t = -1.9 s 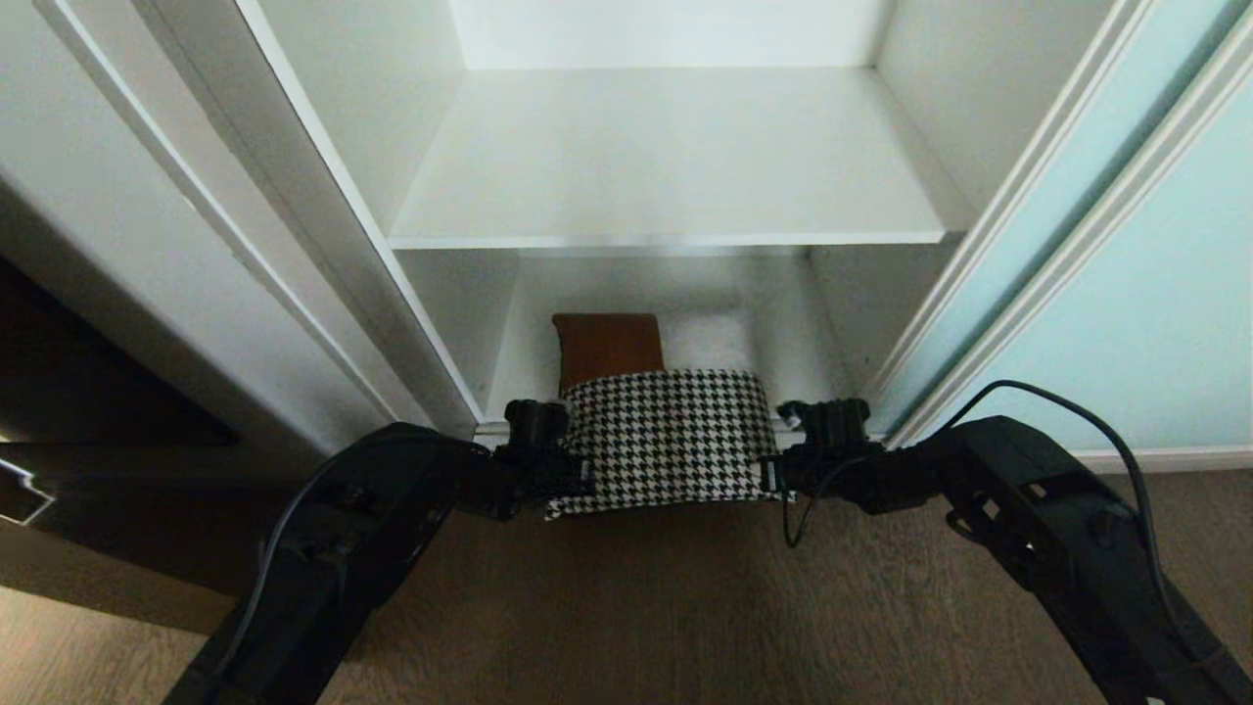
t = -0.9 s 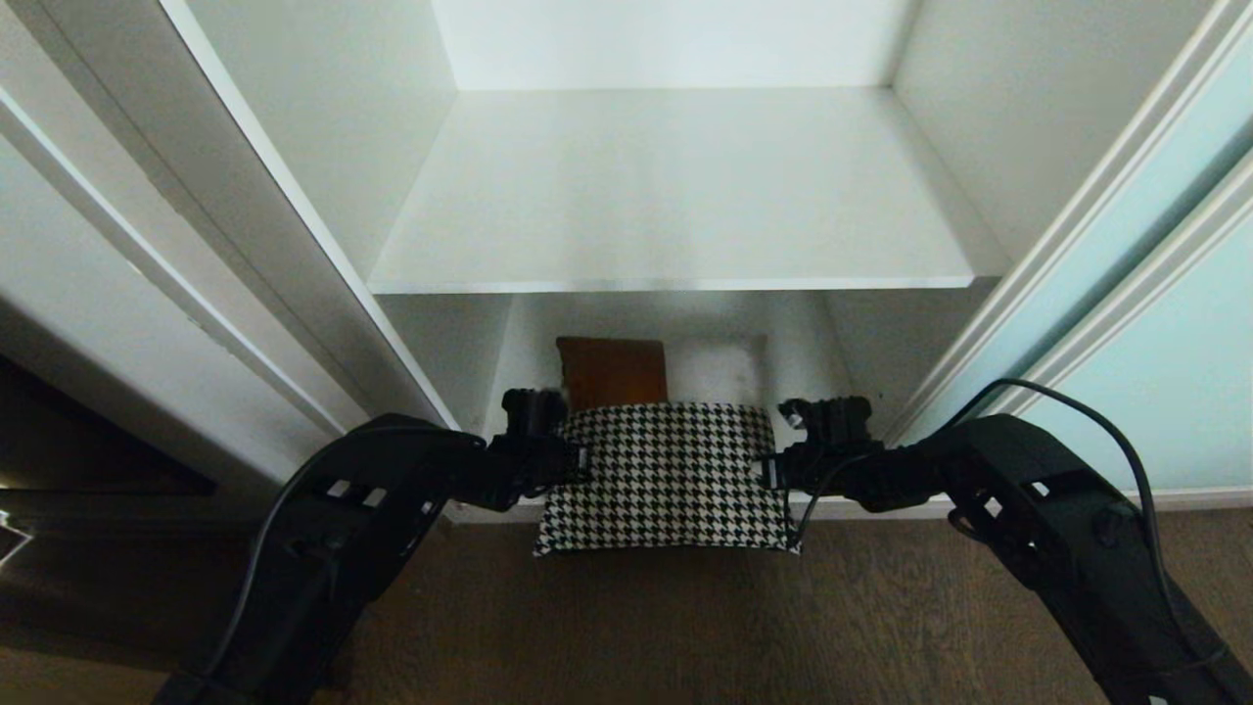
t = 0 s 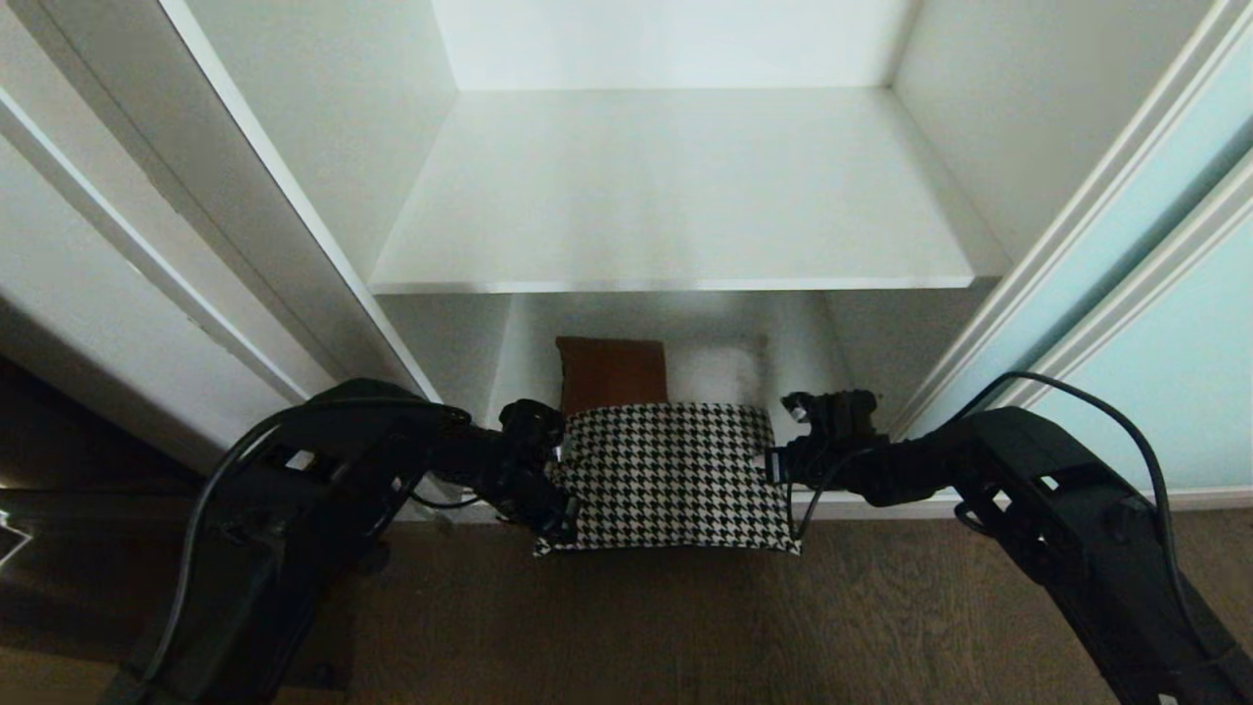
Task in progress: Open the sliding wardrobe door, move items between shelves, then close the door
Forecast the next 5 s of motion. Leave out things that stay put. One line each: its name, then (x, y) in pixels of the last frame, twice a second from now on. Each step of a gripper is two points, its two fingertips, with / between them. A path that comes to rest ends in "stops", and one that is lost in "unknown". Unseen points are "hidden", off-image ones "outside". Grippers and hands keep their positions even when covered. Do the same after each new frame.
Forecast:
robot's left gripper: (558, 524)/(559, 524) (562, 518)/(563, 518) (578, 477)/(579, 477) (571, 421)/(572, 421) (548, 413)/(549, 413) (550, 418)/(551, 418) (552, 428)/(553, 428) (553, 434)/(554, 433) (550, 440)/(551, 439) (550, 445)/(551, 444) (556, 463)/(557, 463)
robot's right gripper: (762, 463)/(763, 463) (763, 460)/(764, 460) (768, 453)/(769, 453) (763, 453)/(764, 453) (749, 464)/(750, 464) (755, 488)/(756, 487) (767, 493)/(768, 492) (758, 475)/(759, 475) stops

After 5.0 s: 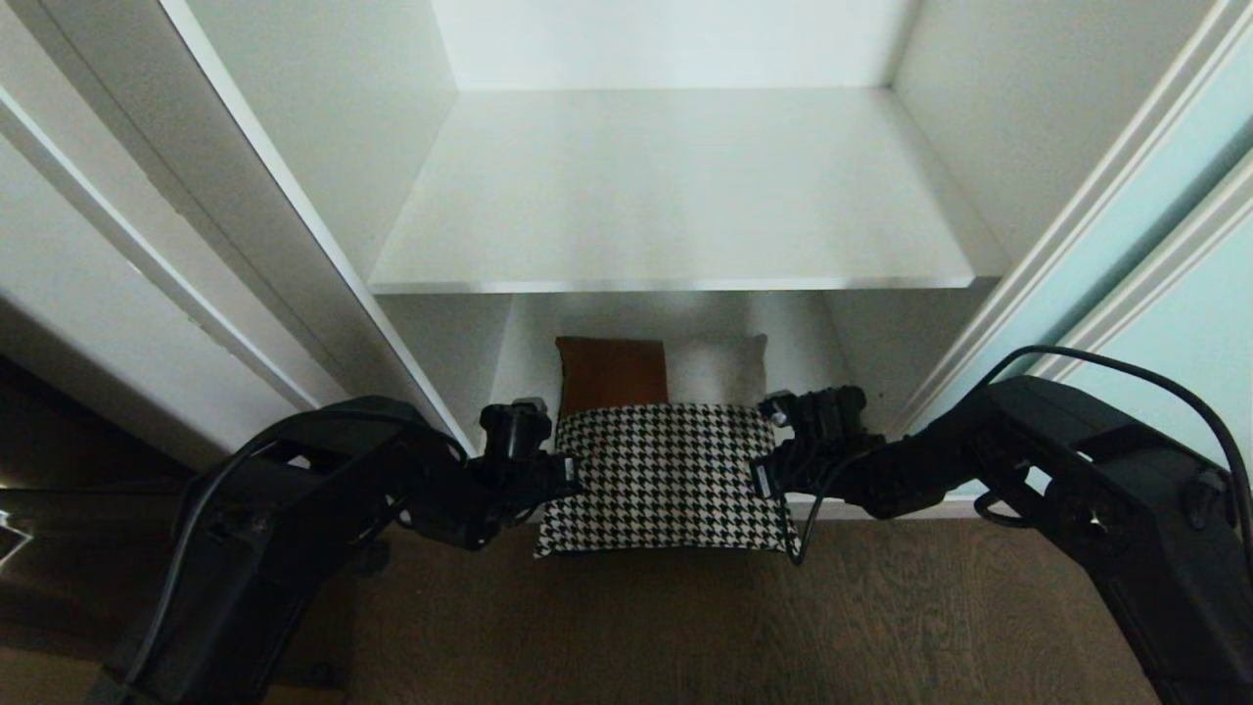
robot's left gripper: (556, 463)/(557, 463) (558, 463)/(559, 463) (547, 474)/(548, 474) (427, 422)/(428, 422) (167, 459)/(169, 459) outside outside outside outside outside outside
robot's right gripper: (755, 468)/(756, 468) (756, 469)/(757, 469) (790, 504)/(791, 504) (864, 545)/(865, 544) (1027, 616)/(1029, 615) outside outside outside outside outside outside

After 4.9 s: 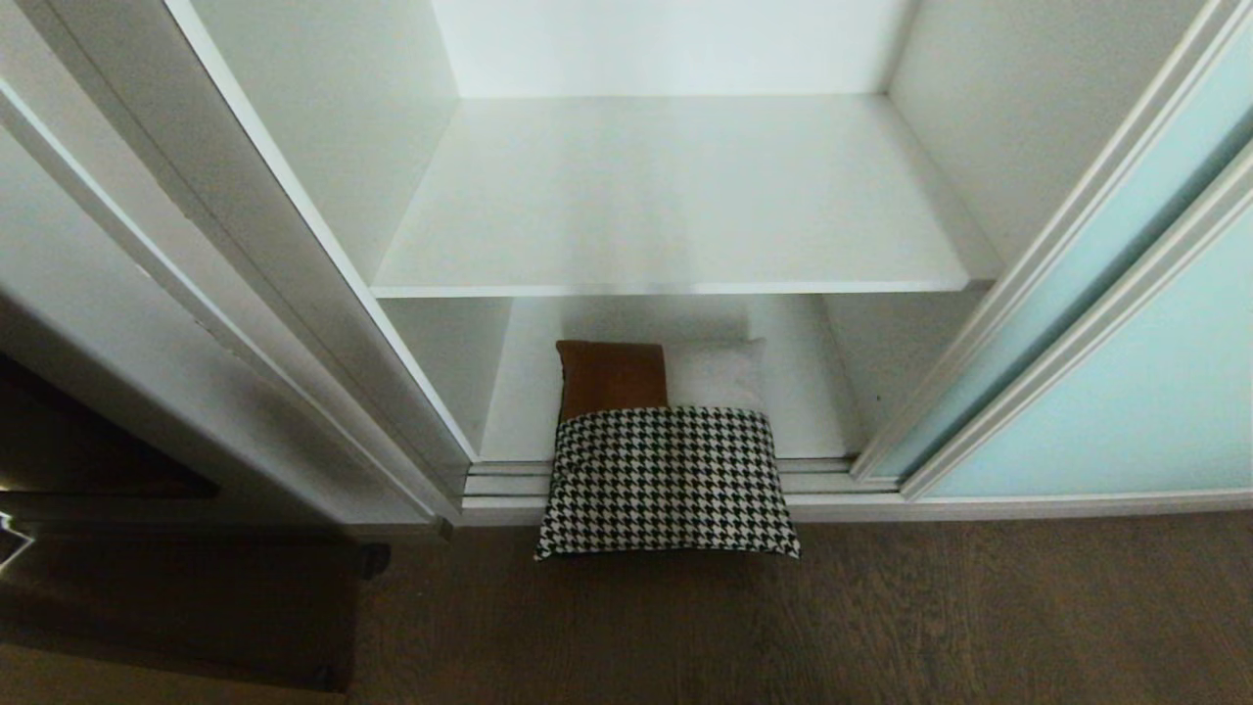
houndstooth patchwork cushion: (666, 446) (666, 446) (666, 446) (666, 445) (666, 415) (667, 384) (669, 353) (671, 321) stops

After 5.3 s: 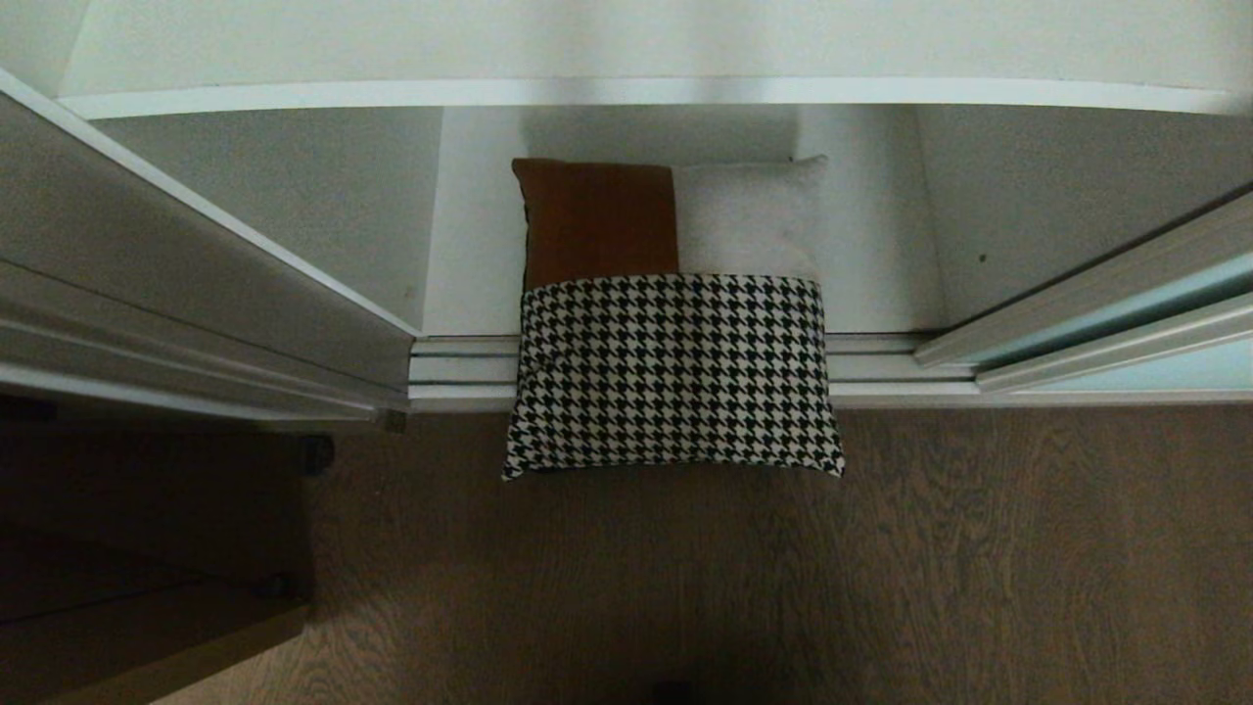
houndstooth patchwork cushion: (671, 313) (671, 313) (671, 313) (671, 313) (677, 311) (683, 308) (689, 305) (704, 292) (707, 283) (734, 206) (739, 182)
robot's left gripper: outside (170, 586)/(172, 586) (377, 494)/(378, 494) (490, 475)/(491, 475) (542, 477)/(543, 477) (564, 480)/(565, 480) (567, 427)/(568, 427) (572, 392)/(573, 392) (563, 376)/(565, 376) (581, 329)/(583, 329) (581, 314)/(582, 314)
robot's right gripper: outside (1131, 622)/(1132, 622) (991, 539)/(992, 539) (908, 496)/(909, 496) (863, 470)/(864, 470) (831, 476)/(832, 476) (815, 463)/(816, 463) (825, 421)/(826, 421) (833, 397)/(834, 397) (838, 395)/(839, 395) (834, 379)/(835, 380)

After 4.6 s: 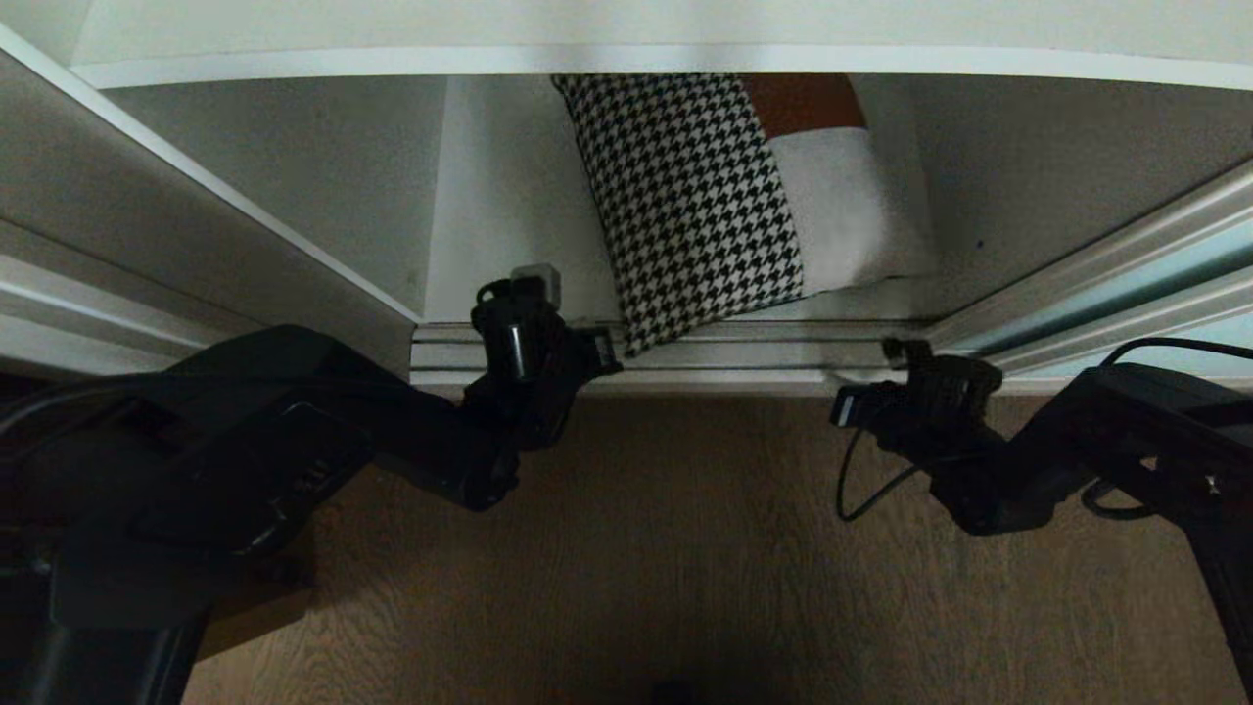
robot's left gripper: (582, 326)/(583, 326) (573, 306)/(575, 306) (533, 249)/(534, 249) (617, 299)/(619, 299) (676, 351)/(677, 351) (678, 370)/(679, 370) (642, 343)/(643, 343) (630, 289)/(631, 289) (613, 306)/(614, 306) (589, 302)/(590, 302) (434, 292)/(436, 292)
robot's right gripper: (837, 390)/(838, 390) (833, 377)/(834, 377) (813, 346)/(813, 346) (813, 386)/(814, 387) (838, 362)/(839, 362) (841, 319)/(842, 319) (826, 323)/(827, 323) (811, 327)/(812, 327) (800, 352)/(801, 352) (829, 386)/(830, 386) (935, 419)/(936, 419)

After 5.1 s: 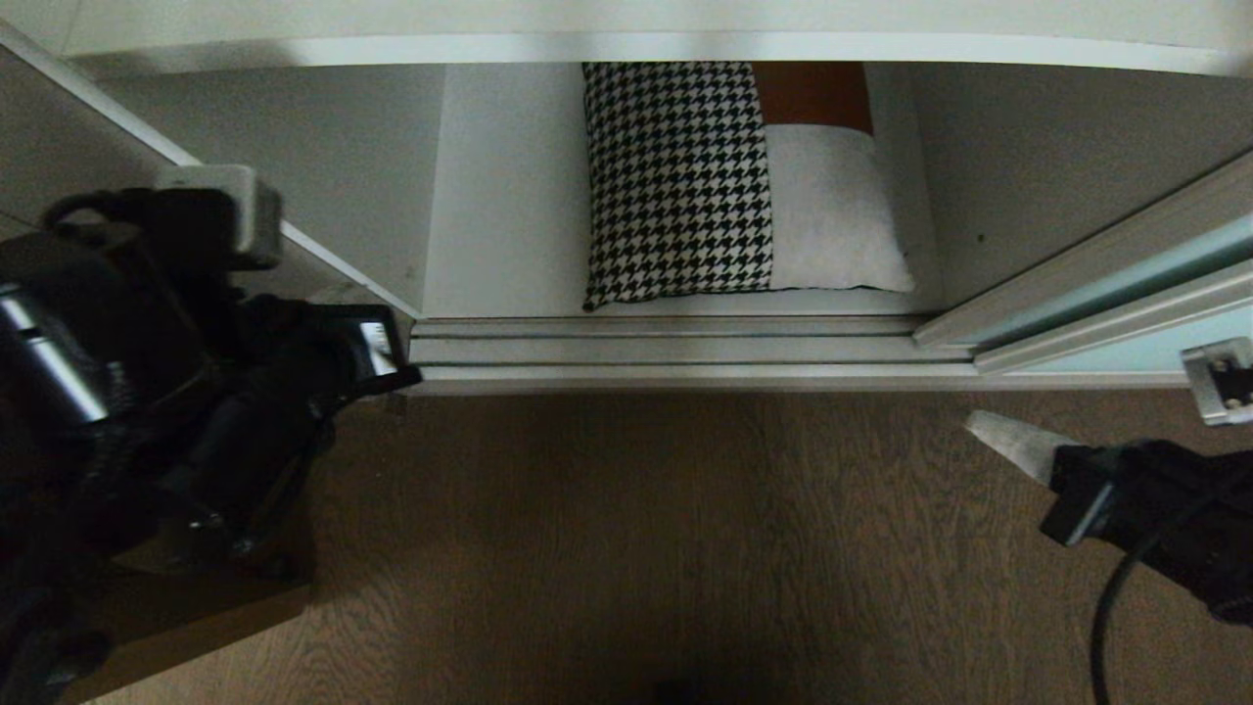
robot's left gripper: (356, 297)/(358, 297) outside/(3, 351) outside outside outside outside stops
robot's right gripper: (979, 433)/(980, 433) outside outside outside outside outside outside outside outside stops

